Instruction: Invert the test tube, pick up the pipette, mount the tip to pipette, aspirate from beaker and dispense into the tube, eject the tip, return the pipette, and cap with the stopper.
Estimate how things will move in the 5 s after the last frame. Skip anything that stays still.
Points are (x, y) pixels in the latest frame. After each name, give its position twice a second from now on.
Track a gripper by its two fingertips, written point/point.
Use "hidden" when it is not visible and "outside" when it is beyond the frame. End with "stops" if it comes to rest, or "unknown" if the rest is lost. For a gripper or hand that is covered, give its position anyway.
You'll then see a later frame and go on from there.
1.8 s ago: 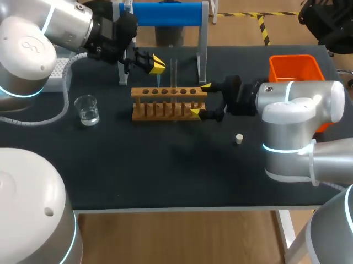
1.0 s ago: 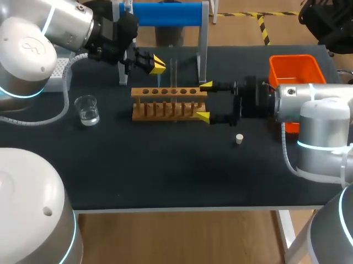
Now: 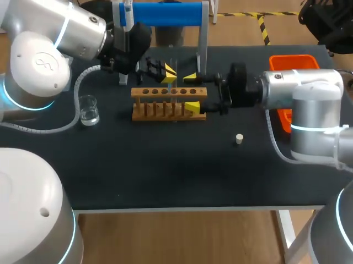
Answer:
blue pipette tip: (169, 84) (169, 84) (169, 84) (169, 84) (170, 84) (172, 84) (173, 85) (198, 92) (230, 102) (261, 111) (264, 112)
robot's left gripper: (175, 76)/(176, 78) (175, 76)/(176, 78) (175, 76)/(176, 78) (175, 76)/(176, 78) (176, 76)/(176, 78) (175, 76)/(176, 78) (175, 73)/(176, 81) (174, 66)/(177, 89) stops
robot's right gripper: (183, 105)/(181, 83) (172, 95)/(168, 75) (167, 93)/(162, 75) (164, 92)/(161, 79) (161, 91)/(159, 81) (160, 88)/(159, 85) (161, 88)/(161, 86) (190, 94)/(189, 93) (229, 104)/(228, 102) (251, 114)/(251, 113) (258, 116)/(258, 115)

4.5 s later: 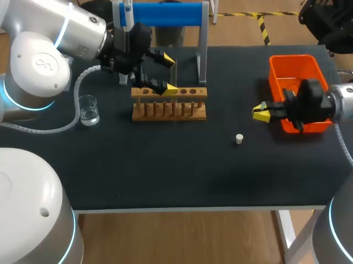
blue pipette tip: (261, 111) (264, 112) (267, 114) (270, 115) stops
robot's left gripper: (174, 65)/(177, 89) (174, 65)/(177, 89) (174, 65)/(177, 89) (174, 65)/(177, 89) (143, 49)/(153, 69) (126, 37)/(143, 53) (121, 34)/(143, 44) (123, 26)/(148, 34) (121, 19)/(147, 25) (117, 18)/(145, 20) (118, 20)/(145, 21)
robot's right gripper: (251, 114)/(251, 113) (258, 116)/(258, 115) stops

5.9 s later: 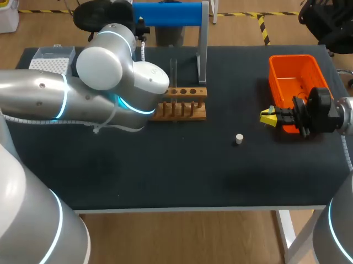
white and blue pipette: (131, 32) (131, 32) (131, 32) (131, 32) (131, 32) (131, 32) (130, 31) (129, 29) (128, 26) (126, 24) (124, 26)
robot's left gripper: (125, 18)/(139, 19) (122, 17)/(137, 18) (122, 15)/(136, 16) (123, 14)/(135, 15) (124, 13)/(135, 13) (124, 13)/(135, 13) (126, 13)/(133, 13) (124, 7)/(131, 7) (126, 3)/(134, 3) (124, 1)/(132, 3) (121, 3)/(128, 5)

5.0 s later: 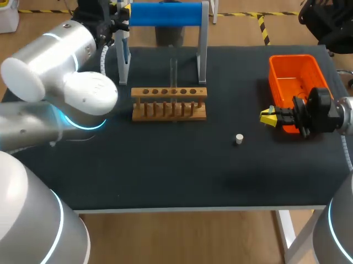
white and blue pipette: (124, 26) (120, 25) (127, 24) (138, 29) (150, 36) (162, 41) (167, 39) (167, 39) (175, 39) (187, 40) (193, 40)
robot's left gripper: (121, 3)/(128, 5) (119, 3)/(125, 6) outside/(131, 3) (140, 10)/(144, 15) (152, 22)/(155, 28) (167, 23)/(170, 29) (173, 21)/(175, 27) (173, 21)/(175, 27) (182, 21)/(183, 28) (196, 21)/(197, 28) (202, 21)/(204, 28)

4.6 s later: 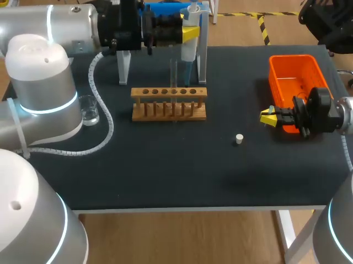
blue pipette tip: (270, 115) (270, 115) (270, 115) (270, 115) (270, 115) (270, 115) (270, 115) (269, 115) (268, 115) (266, 115) (253, 113)
robot's left gripper: (198, 21)/(199, 28) (203, 21)/(204, 28) (204, 21)/(206, 28) (205, 20)/(206, 27) (205, 20)/(206, 27) (205, 20)/(206, 27) (205, 19)/(206, 27) (202, 18)/(204, 25) stops
robot's right gripper: (259, 118)/(259, 116) (259, 118)/(259, 116) (259, 118)/(259, 116) (259, 118)/(259, 116) (259, 118)/(259, 116) (259, 118)/(259, 116) (259, 118)/(259, 116) (259, 118)/(259, 116) (259, 118)/(259, 116) (259, 118)/(258, 116) (245, 116)/(245, 114)

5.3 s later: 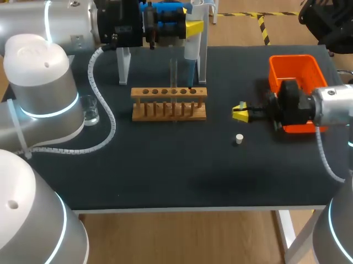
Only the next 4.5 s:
blue pipette tip: (240, 111) (217, 108) (211, 107) (205, 106) (202, 105) (200, 105) (197, 104) (194, 102) (191, 101) (191, 99)
robot's right gripper: (231, 114)/(231, 113) (207, 112)/(207, 110) (197, 109)/(197, 108) (194, 108)/(193, 106) (192, 108)/(191, 106) (190, 109)/(190, 107) (186, 108)/(185, 106) (183, 106)/(182, 104) (181, 104)/(180, 102) (181, 102)/(180, 101)

